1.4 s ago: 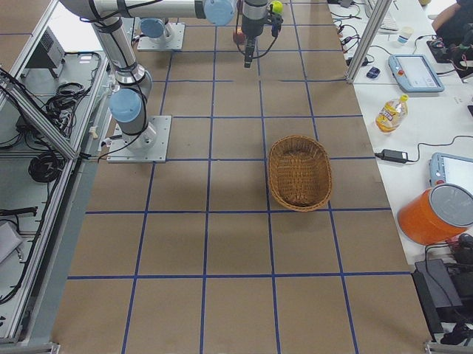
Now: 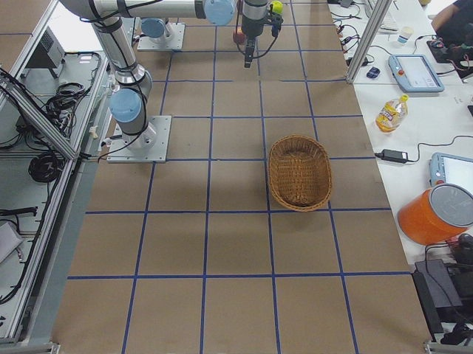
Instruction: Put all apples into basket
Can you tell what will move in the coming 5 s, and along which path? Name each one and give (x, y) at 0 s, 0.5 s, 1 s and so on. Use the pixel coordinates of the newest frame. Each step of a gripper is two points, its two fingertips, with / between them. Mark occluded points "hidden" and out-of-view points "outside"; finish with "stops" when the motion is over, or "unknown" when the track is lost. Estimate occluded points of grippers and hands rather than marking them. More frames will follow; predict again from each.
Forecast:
red-yellow apple: (239, 37) (239, 37) (239, 37) (239, 37) (245, 38) (251, 39) (256, 40) (259, 52) (262, 64) (265, 74) (265, 74)
robot's left gripper: outside (237, 4)/(238, 11) (233, 26)/(233, 31) (237, 32)/(237, 37) (241, 33)/(241, 38) (243, 32)/(244, 37) (255, 36)/(258, 40) (262, 55)/(264, 60) (263, 66)/(266, 71) (273, 45)/(276, 50) (271, 8)/(271, 17)
robot's right gripper: (249, 52)/(247, 67) (249, 52)/(247, 67) (248, 52)/(247, 67) (248, 52)/(247, 67) (248, 52)/(247, 67) (248, 52)/(247, 67) (249, 52)/(247, 68) (248, 54)/(246, 69) (248, 57)/(246, 72) (253, 60)/(251, 75) (261, 57)/(261, 71)

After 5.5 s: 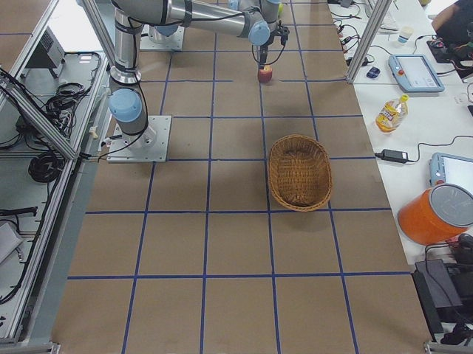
red-yellow apple: (265, 74) (265, 74) (265, 74) (266, 72) (270, 70) (274, 67) (283, 93) (293, 127) (297, 159) (298, 171) (299, 182)
dark red apple: hidden (242, 5) (242, 5) (242, 5) (242, 5) (242, 5) (251, 8) (261, 12) (271, 30) (271, 38) (272, 47)
robot's left gripper: outside/(261, 4) outside outside outside/(243, 0) (246, 1)/(243, 7) (245, 4)/(243, 10) (247, 1)/(245, 6) (260, 5)/(261, 9) (270, 29)/(275, 34) (273, 47)/(278, 52) (273, 49)/(278, 56)
robot's right gripper: (262, 56)/(261, 69) (263, 56)/(262, 68) (263, 60)/(262, 72) (264, 64)/(263, 76) (266, 67)/(264, 78) (272, 62)/(270, 71) (294, 76)/(292, 87) (299, 119)/(300, 131) (299, 155)/(302, 169) (302, 176)/(306, 190) (301, 181)/(304, 195)

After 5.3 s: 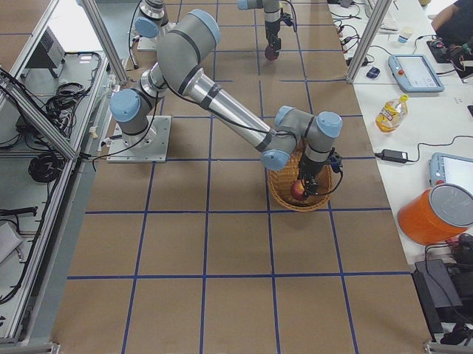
dark red apple: (272, 52) (270, 48) (267, 47) (263, 46) (266, 46) stops
robot's left gripper: (271, 49)/(276, 55) (265, 34)/(271, 42) (265, 4)/(268, 14) outside outside outside/(277, 1) outside outside/(283, 5) (282, 4)/(282, 10) (277, 5)/(278, 12) (275, 7)/(275, 13)
robot's right gripper: (300, 181)/(304, 196) (298, 163)/(303, 180) (293, 100)/(296, 115) (285, 61)/(284, 76) (278, 47)/(275, 60) (267, 38)/(265, 51) (264, 36)/(257, 48) (267, 36)/(255, 45) (271, 37)/(258, 44) (271, 38)/(257, 44) (274, 36)/(261, 42)

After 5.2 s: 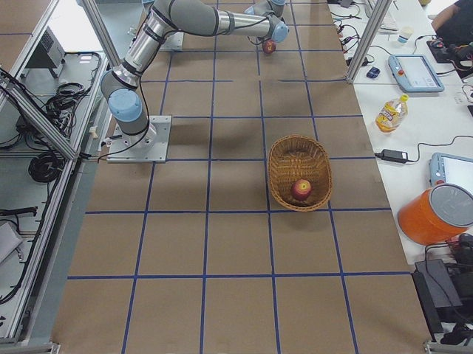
dark red apple: (269, 46) (270, 46) (271, 46) (273, 51) (280, 67) (287, 83) (292, 105) (295, 134) (299, 163) (299, 171) (299, 172)
green apple: hidden hidden hidden hidden hidden (276, 21) (274, 26) (271, 35) (267, 45) stops
robot's left gripper: (276, 5)/(276, 11) (275, 2)/(275, 8) (275, 1)/(275, 6) outside/(275, 6) (275, 1)/(276, 7) (276, 15)/(278, 22) (273, 29)/(276, 36) (269, 40)/(272, 47) (264, 40)/(268, 48) (269, 16)/(273, 23) outside
robot's right gripper: (276, 35)/(262, 42) (275, 38)/(262, 44) (274, 41)/(262, 46) (277, 41)/(265, 46) (279, 50)/(269, 56) (287, 72)/(280, 78) (298, 102)/(295, 111) (299, 135)/(302, 148) (300, 159)/(305, 174) (298, 161)/(303, 176) (296, 140)/(303, 158)

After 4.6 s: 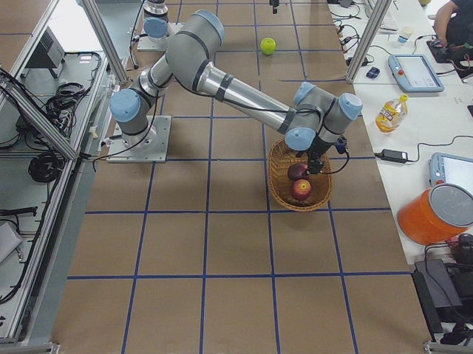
green apple: (268, 46) (268, 46) (268, 46) (268, 46) (268, 46) (268, 46) (268, 46) (268, 46) (269, 46) (272, 49) (283, 58)
robot's left gripper: (271, 6)/(275, 13) outside outside outside outside outside outside outside outside outside outside
robot's right gripper: (298, 157)/(304, 174) (296, 127)/(303, 145) (294, 82)/(296, 97) (286, 54)/(283, 67) (280, 45)/(274, 56) (274, 38)/(266, 48) (272, 35)/(263, 46) (274, 37)/(265, 47) (272, 40)/(263, 50) (275, 41)/(267, 50) (286, 43)/(278, 51)

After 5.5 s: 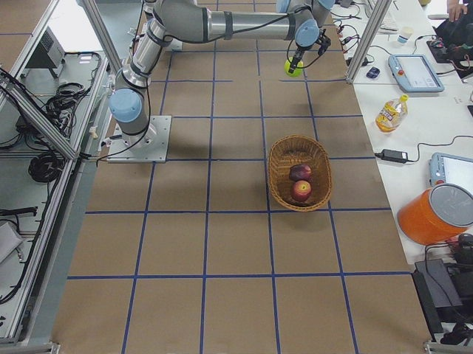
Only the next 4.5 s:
green apple: (293, 67) (304, 109) (299, 137) (297, 148) (297, 154) stops
robot's right gripper: (296, 62)/(290, 72) (306, 103)/(304, 117) (300, 132)/(301, 148) (297, 139)/(297, 155) (301, 140)/(301, 157) (304, 119)/(306, 137) (292, 70)/(295, 84) (265, 60)/(266, 74) (249, 63)/(249, 77) (248, 53)/(247, 68)

